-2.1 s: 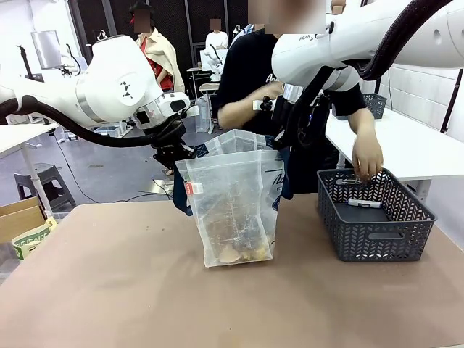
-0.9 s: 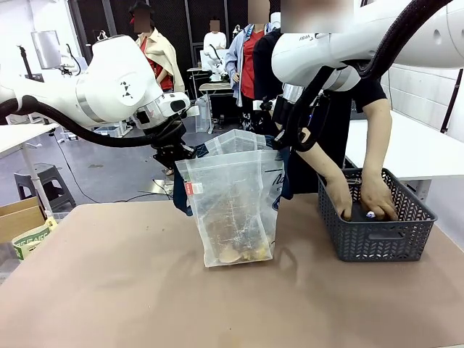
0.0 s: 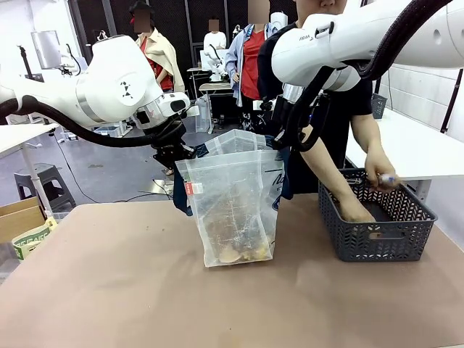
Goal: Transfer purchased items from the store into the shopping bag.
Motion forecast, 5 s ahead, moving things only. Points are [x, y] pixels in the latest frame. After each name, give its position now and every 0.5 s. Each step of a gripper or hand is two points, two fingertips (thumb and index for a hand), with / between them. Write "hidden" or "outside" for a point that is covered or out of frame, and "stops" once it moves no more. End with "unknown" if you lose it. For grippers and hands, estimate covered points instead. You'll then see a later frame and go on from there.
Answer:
white marker with blue end: [385, 178] [395, 165] [395, 156] hidden [242, 126] [241, 140] hidden hidden hidden hidden hidden
thin dark pen: [381, 185] [384, 170] [390, 160] hidden [233, 136] [235, 146] hidden hidden hidden hidden hidden
marker with black cap: hidden hidden [360, 160] [283, 116] [232, 123] [220, 154] hidden hidden hidden hidden hidden
red pen: hidden hidden [354, 154] [278, 110] [228, 115] [214, 149] hidden hidden hidden hidden hidden
hand on the left: [373, 221]/[376, 236] [378, 225]/[384, 236] [359, 163]/[363, 177] [281, 105]/[283, 120] [235, 112]/[228, 128] [226, 147]/[214, 157] [231, 149]/[212, 158] [233, 114]/[223, 126] outside outside outside
hand on the right: [374, 184]/[384, 189] [383, 169]/[389, 175] [380, 154]/[389, 165] outside [236, 120]/[241, 136] [233, 133]/[246, 146] [232, 125]/[242, 149] outside [336, 173]/[341, 183] stops

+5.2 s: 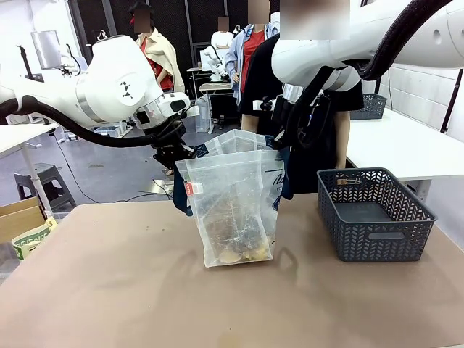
dark gray plastic basket: [374, 215] [374, 215] [374, 214] [373, 202] [378, 158] [390, 133] [399, 135] [405, 136] stops
hand on the left: outside outside outside [331, 166]/[322, 186] [341, 152]/[337, 162] [382, 131]/[381, 141] [397, 132]/[395, 142] [393, 141]/[390, 150] [360, 163]/[357, 170] [333, 181]/[328, 188] [325, 189]/[320, 196]
hand on the right: [339, 174]/[344, 183] [335, 171]/[341, 181] [340, 164]/[353, 174] [344, 160]/[351, 172] [336, 131]/[344, 143] [348, 122]/[355, 121] [359, 122]/[366, 123] [366, 122]/[373, 124] outside outside outside
robot's left gripper: [190, 181]/[190, 181] [190, 181]/[190, 181] [191, 181]/[191, 181] [194, 179]/[194, 179] [198, 176]/[197, 176] [200, 176]/[199, 176] [211, 174]/[210, 174] [214, 174]/[214, 174] [216, 174]/[215, 174] [218, 173]/[218, 173] [221, 171]/[221, 171]
robot's right gripper: [280, 168]/[280, 168] [280, 168]/[280, 168] [279, 168]/[279, 168] [273, 166]/[273, 166] [273, 166]/[273, 166] [271, 165]/[270, 165] [254, 167]/[253, 167] [246, 166]/[246, 166] [245, 167]/[244, 166] [240, 168]/[240, 168] [239, 169]/[239, 169]

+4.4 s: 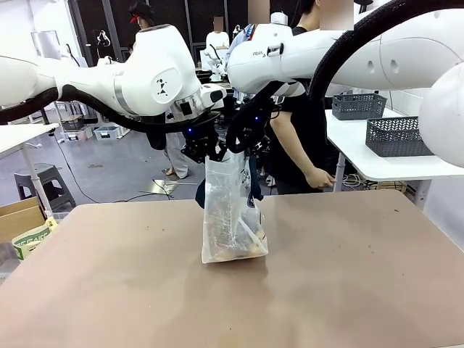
dark gray plastic basket: [359, 107] [359, 107] [359, 107] [359, 107] [359, 111] [376, 120] [381, 122] stops
hand on the left: [334, 180]/[330, 186] [327, 187]/[322, 195] [319, 195]/[314, 203] [320, 198]/[314, 207] [318, 198]/[312, 207] [318, 198]/[312, 207] [316, 197]/[309, 206] [313, 197]/[306, 206] [310, 197]/[302, 206] [303, 198]/[295, 206] [290, 196]/[283, 204]
hand on the right: outside outside outside [346, 97]/[349, 104] [350, 104]/[351, 112] [362, 113]/[361, 121] outside outside outside outside outside
robot's left gripper: [218, 173]/[217, 173] [221, 172]/[220, 172] [231, 165]/[223, 166] [240, 160]/[220, 164] [244, 157]/[218, 162] [247, 153]/[222, 160] [248, 153]/[223, 161] [249, 165]/[224, 172] [242, 169]/[222, 171] [232, 172]/[225, 173] [229, 172]/[228, 172]

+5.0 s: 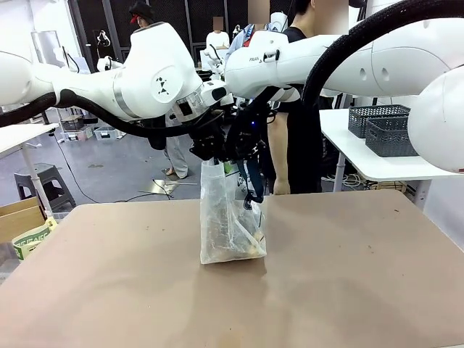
translucent shopping bag with blue handles: [232, 205] [232, 205] [233, 203] [234, 201] [234, 201] [234, 201] [234, 201] [234, 201] [234, 201] [230, 200] [207, 195]
hand on the left: [290, 196]/[283, 204] [288, 189]/[286, 196] outside outside outside outside outside outside outside outside outside
robot's left gripper: [229, 172]/[228, 172] [228, 171]/[227, 171] [228, 172]/[227, 172] [228, 172]/[227, 172] [228, 172]/[227, 172] [228, 172]/[227, 172] [228, 172]/[227, 172] [228, 172]/[227, 172] [228, 172]/[227, 172] [224, 172]/[224, 172] [204, 159]/[203, 159]
robot's right gripper: [237, 171]/[237, 171] [237, 170]/[236, 170] [246, 165]/[230, 162] [259, 152]/[231, 145] [273, 143]/[247, 134] [299, 146]/[279, 142] [323, 147]/[311, 150] stops

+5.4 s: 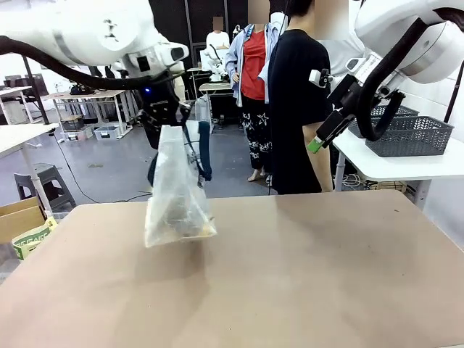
translucent shopping bag with blue handles: [180, 186] [157, 184] [142, 188] [143, 190] [127, 192] [104, 189] [86, 191] [84, 195] [82, 197] [75, 198] [69, 199]
robot's left gripper: [177, 144]/[177, 144] [142, 142]/[141, 142] [130, 144]/[129, 144] [131, 147]/[130, 147] [121, 151]/[120, 151] [95, 150]/[94, 150] [73, 155]/[73, 155] [72, 159]/[71, 159] [73, 163]/[72, 163] [62, 160]/[61, 160] [58, 169]/[57, 169]

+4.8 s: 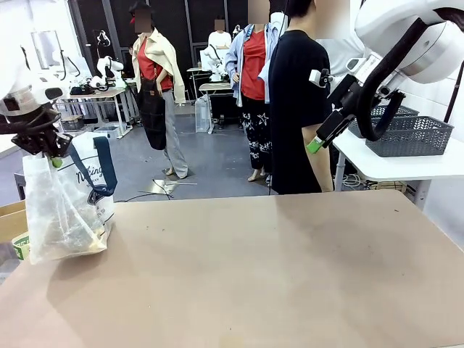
translucent shopping bag with blue handles: [69, 198] [69, 201] [70, 203] [70, 206] stops
robot's left gripper: [58, 166]/[57, 166] [57, 173]/[56, 173] [56, 174]/[55, 174] [57, 174]/[54, 174] [65, 168]/[44, 166] [70, 162]/[37, 159] [70, 161]/[36, 158] [70, 160]/[36, 157] [75, 161]/[42, 156] [103, 147]/[82, 141] [124, 148]/[118, 141]

